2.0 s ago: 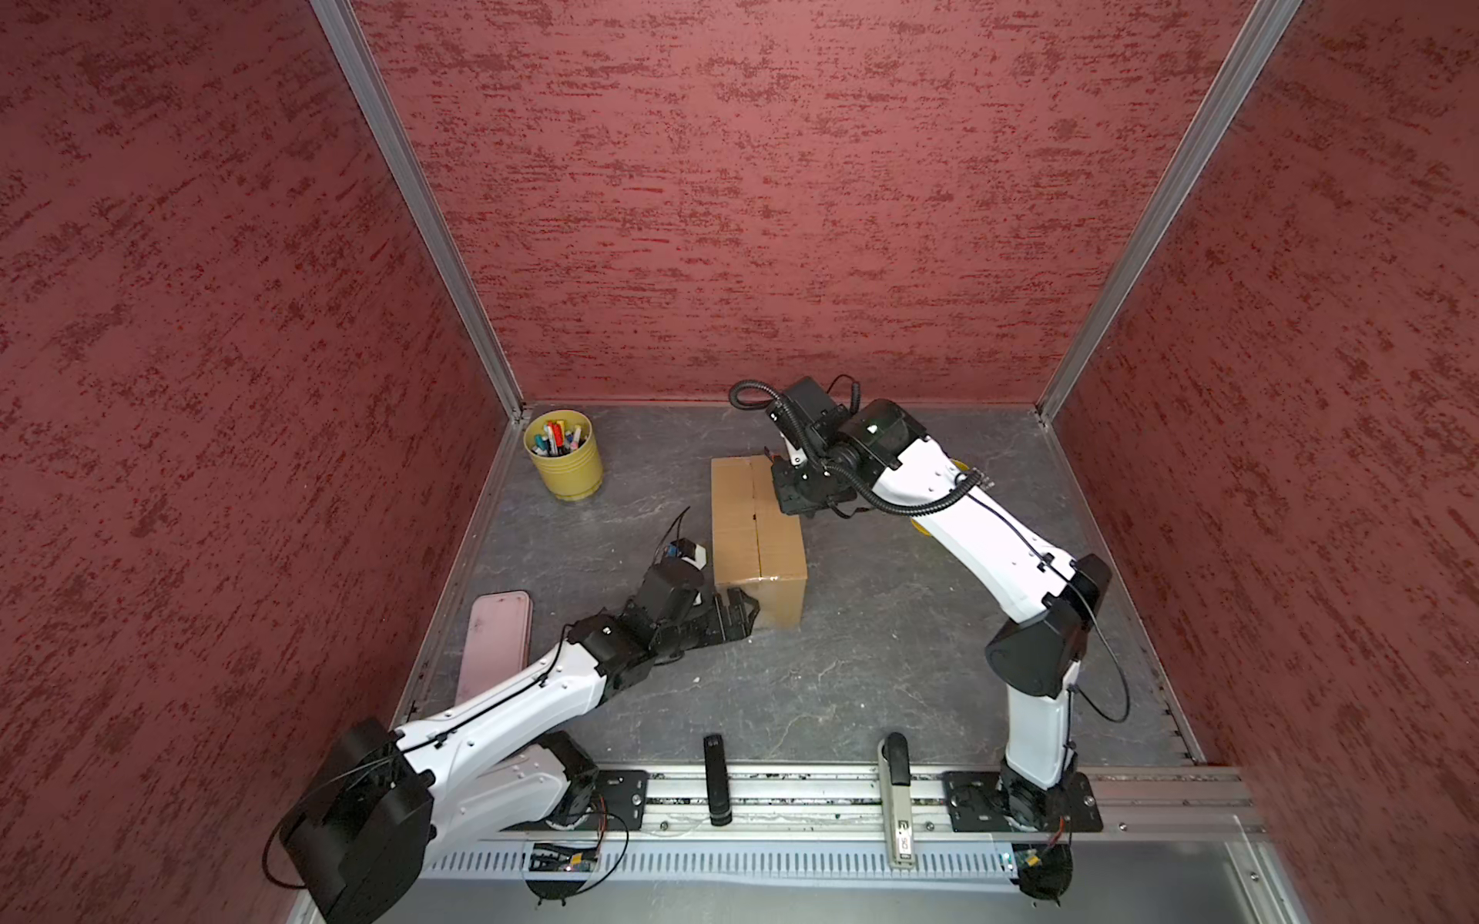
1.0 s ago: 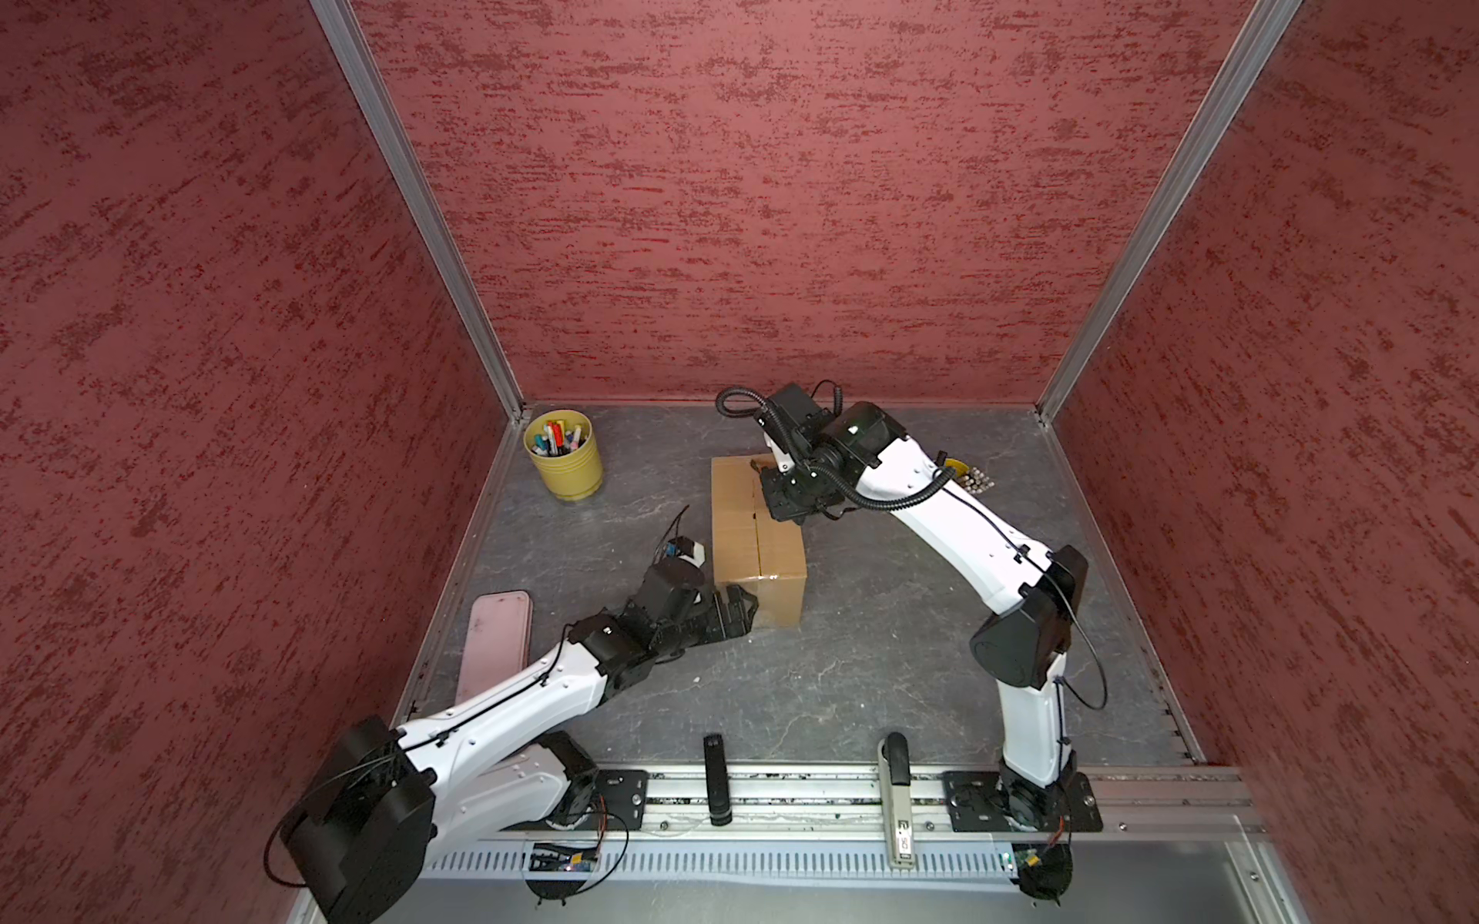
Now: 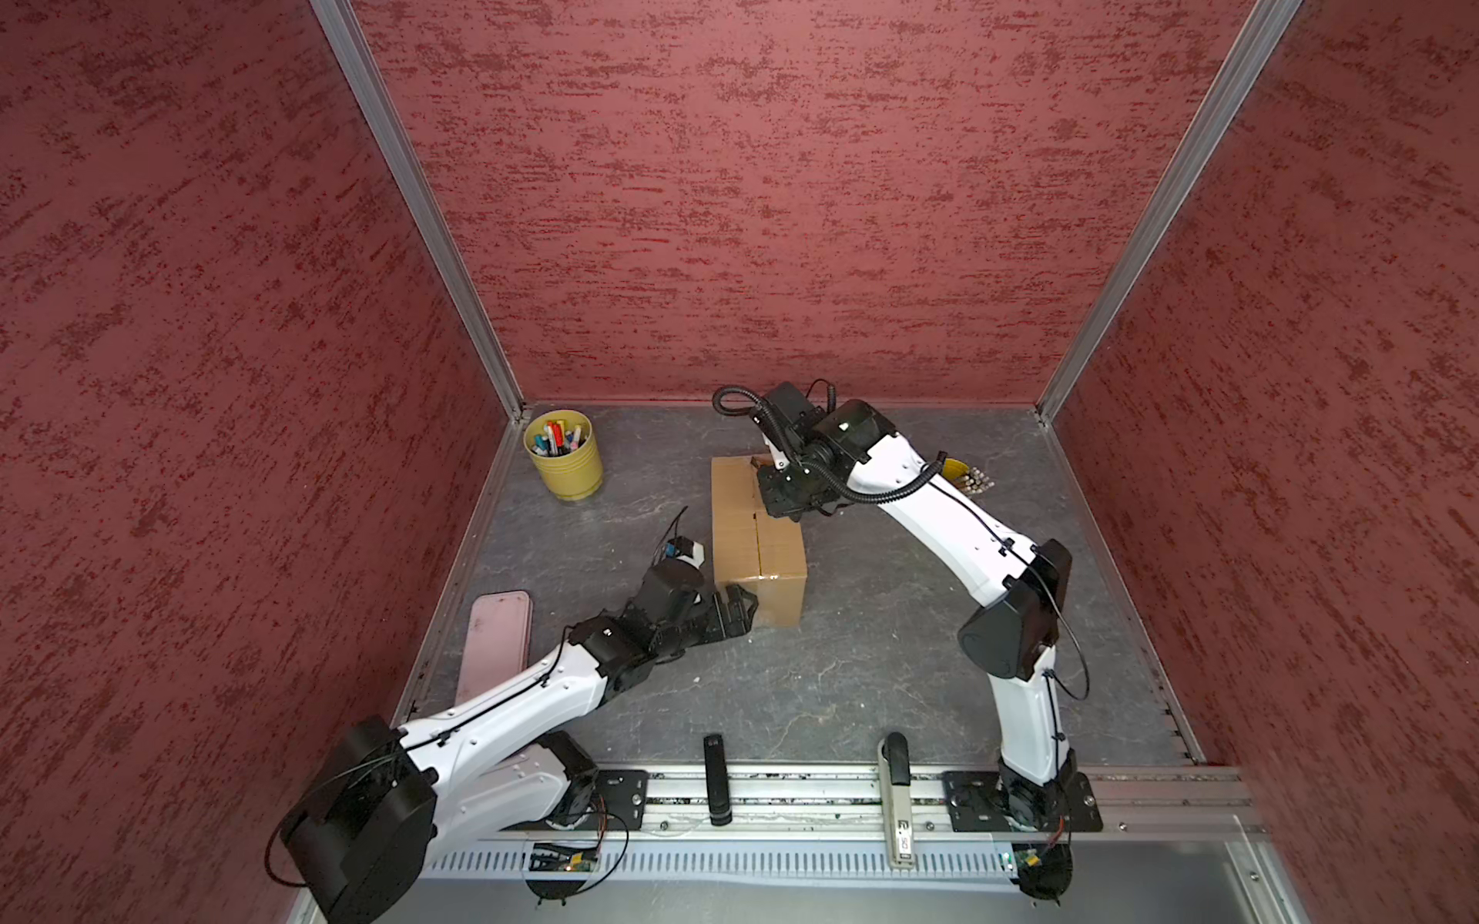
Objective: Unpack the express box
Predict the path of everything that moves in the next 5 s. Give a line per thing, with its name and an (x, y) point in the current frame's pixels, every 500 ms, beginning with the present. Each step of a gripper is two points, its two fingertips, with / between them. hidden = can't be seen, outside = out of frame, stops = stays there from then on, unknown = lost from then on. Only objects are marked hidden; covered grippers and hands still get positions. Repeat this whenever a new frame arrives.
red and black utility knife: (774, 480) (774, 485) (774, 491) (772, 501) (775, 513) (776, 524) (777, 534) (779, 540) (780, 548) (784, 561) (787, 572)
robot's right gripper: (779, 502)/(788, 500) (775, 509)/(784, 507) (777, 514)/(787, 512) (772, 524)/(782, 522) (773, 536)/(783, 534) (776, 549)/(786, 548) (777, 560)/(787, 558) (782, 572)/(792, 570) (778, 580)/(788, 578) (786, 593)/(796, 591) (789, 603)/(799, 601)

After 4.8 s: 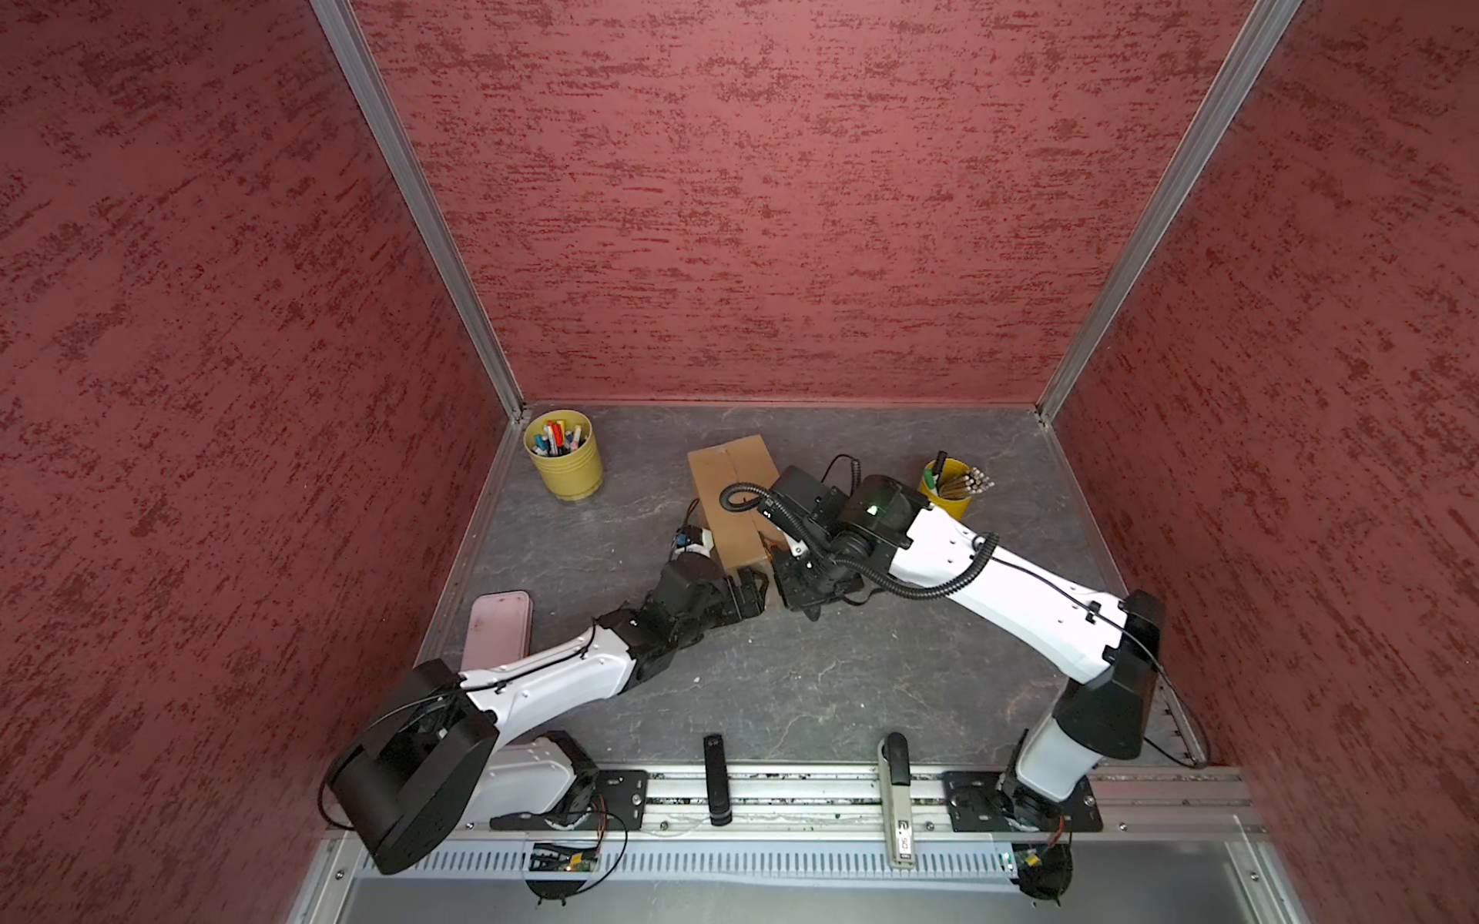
red and black utility knife: (786, 568) (788, 577) (795, 577) (815, 545) (843, 522) (840, 526) (834, 547) (842, 563) (845, 571) (846, 577) (848, 583)
robot's left gripper: (718, 592)/(765, 579) (715, 590)/(762, 577) (713, 587)/(760, 573) (717, 604)/(767, 594) (679, 581)/(732, 563) (660, 567)/(712, 543) (670, 549)/(721, 526) (670, 549)/(720, 526) (666, 554)/(715, 530) (657, 553)/(706, 530) (670, 587)/(705, 571)
robot's right gripper: (789, 600)/(799, 598) (793, 610)/(803, 607) (801, 607)/(812, 604) (824, 564)/(835, 562) (843, 556)/(851, 556) (838, 553)/(845, 553) (832, 573)/(838, 574) (838, 581)/(845, 582) (843, 593)/(858, 596) (864, 582)/(884, 586) (824, 511)/(844, 513)

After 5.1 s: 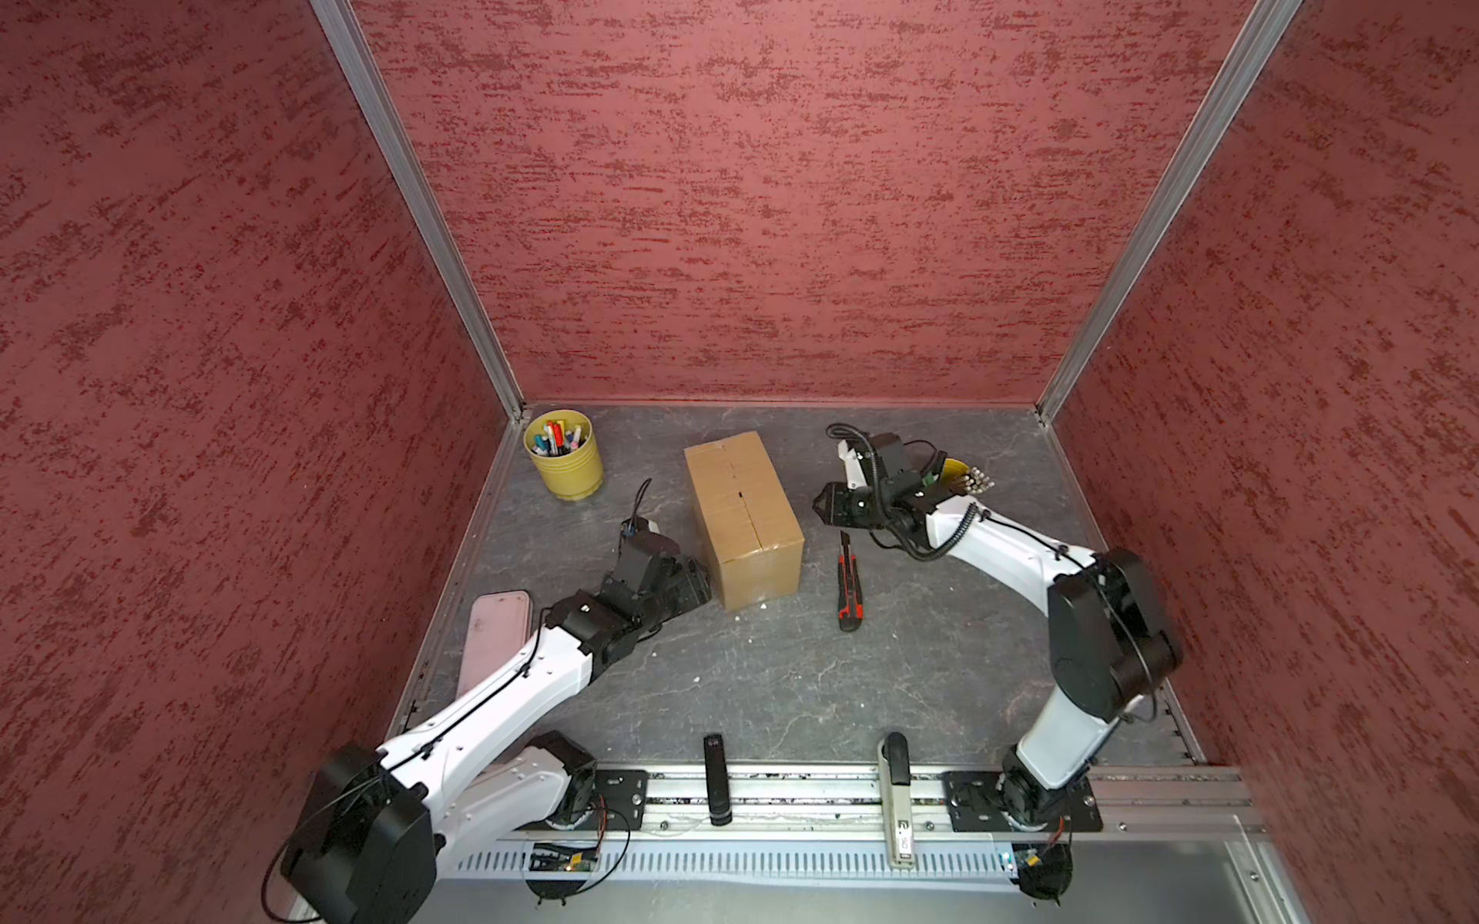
red and black utility knife: (848, 584) (848, 584) (848, 584) (848, 584) (847, 580) (848, 579) (850, 582) (862, 559) (863, 546) (864, 534) (863, 523)
robot's left gripper: (673, 589)/(707, 574) (691, 591)/(726, 577) (688, 577)/(725, 561) (671, 567)/(714, 548) (669, 564)/(713, 545) (667, 570)/(711, 550) (672, 573)/(718, 552) (733, 549)/(780, 533) (815, 509)/(855, 497) (855, 504)/(877, 499) (866, 494)/(872, 492)
robot's right gripper: (814, 505)/(832, 507) (785, 501)/(803, 501) (828, 503)/(857, 504) (849, 583)/(883, 585) (841, 608)/(875, 611) (841, 604)/(872, 607) (847, 605)/(867, 607) (861, 580)/(881, 580) (862, 556)/(883, 555) stops

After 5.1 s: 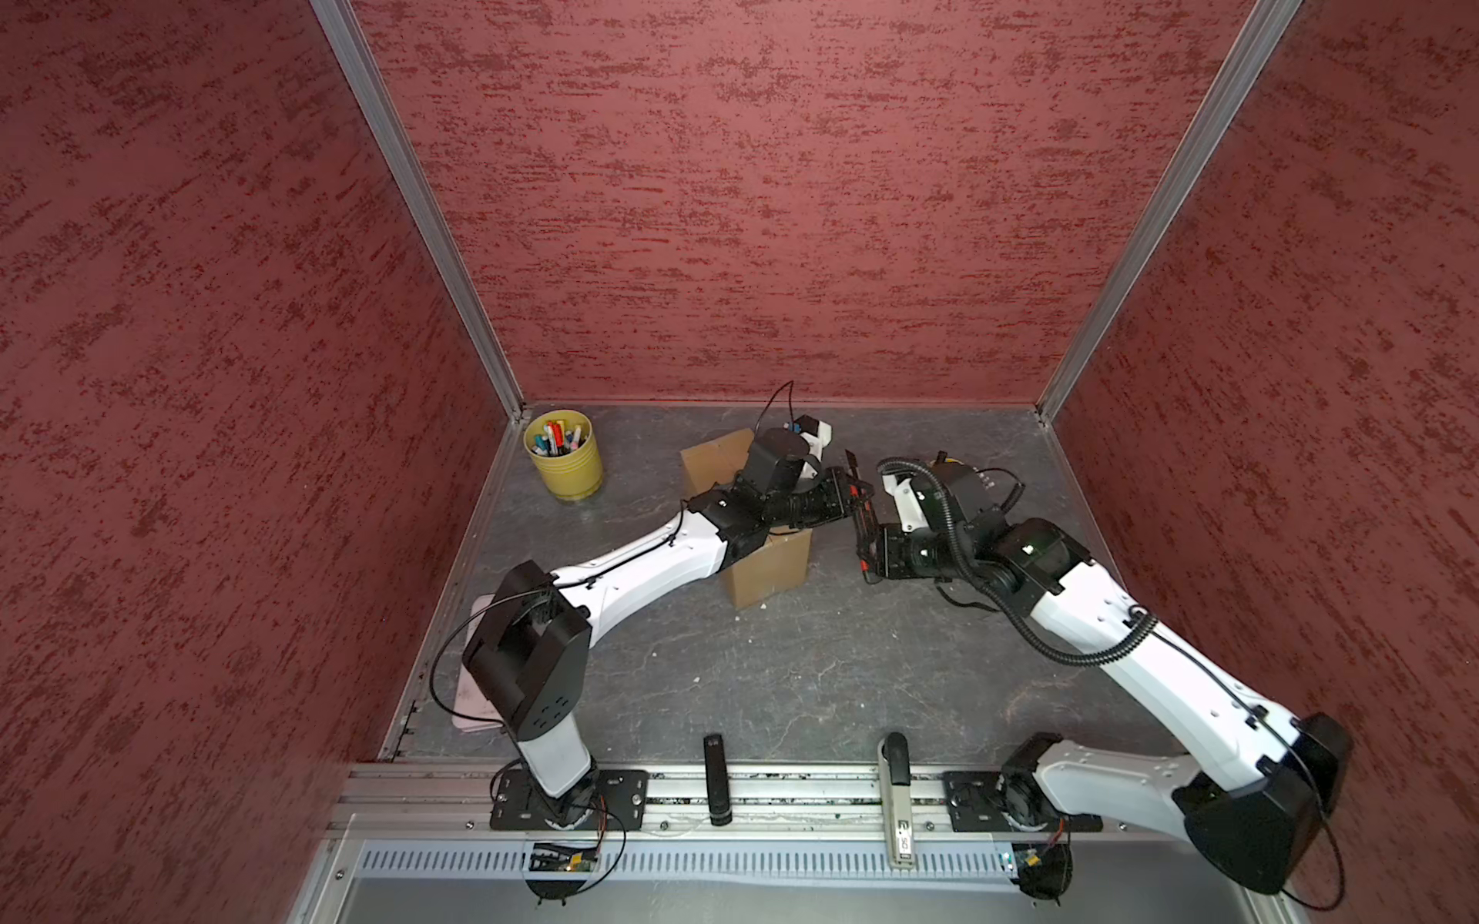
red and black utility knife: (862, 520) (867, 531) (867, 535) (863, 571) (858, 624) (841, 631) (829, 621) stops
robot's left gripper: (867, 494)/(873, 492) (870, 504)/(876, 502) (870, 507)/(876, 505) (836, 531)/(864, 522) (706, 514)/(753, 495) (693, 523)/(743, 512) (697, 524)/(745, 514) (700, 529)/(748, 520) stops
robot's right gripper: (857, 551)/(877, 550) (847, 539)/(875, 537) (851, 537)/(871, 536) (851, 565)/(871, 563) (842, 628)/(863, 623) (827, 635)/(848, 629) (812, 619)/(833, 613) stops

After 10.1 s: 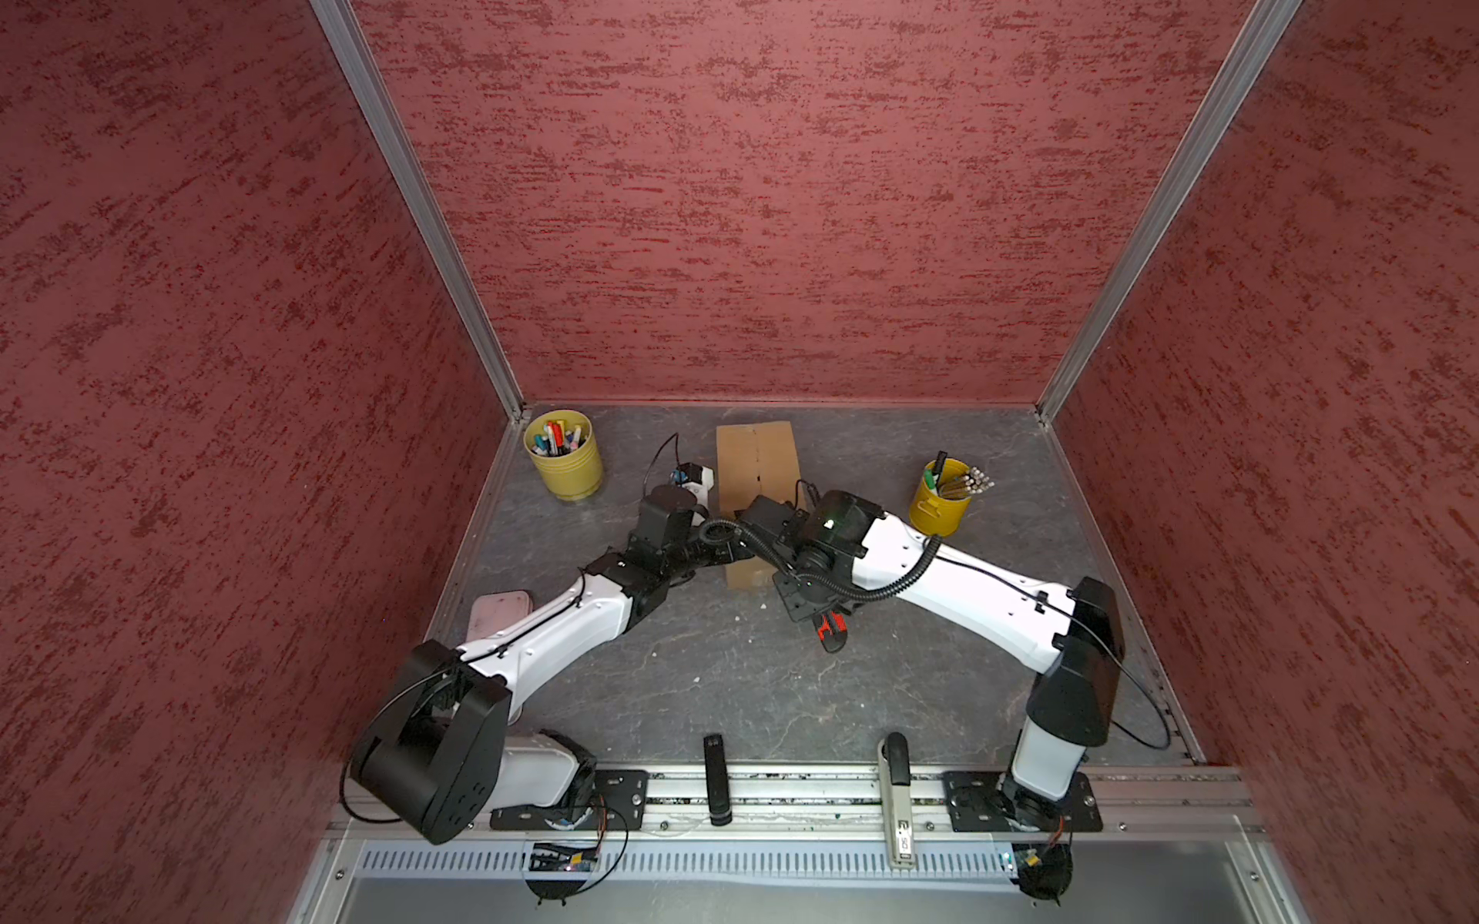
robot's left gripper: (722, 530)/(767, 523) (694, 509)/(738, 497) (708, 414)/(745, 405) (716, 413)/(752, 407) (729, 426)/(756, 422) (727, 433)/(754, 429) (729, 442)/(755, 439) (725, 444)/(758, 438) (692, 462)/(716, 455) (708, 567)/(729, 561) (722, 567)/(743, 562)

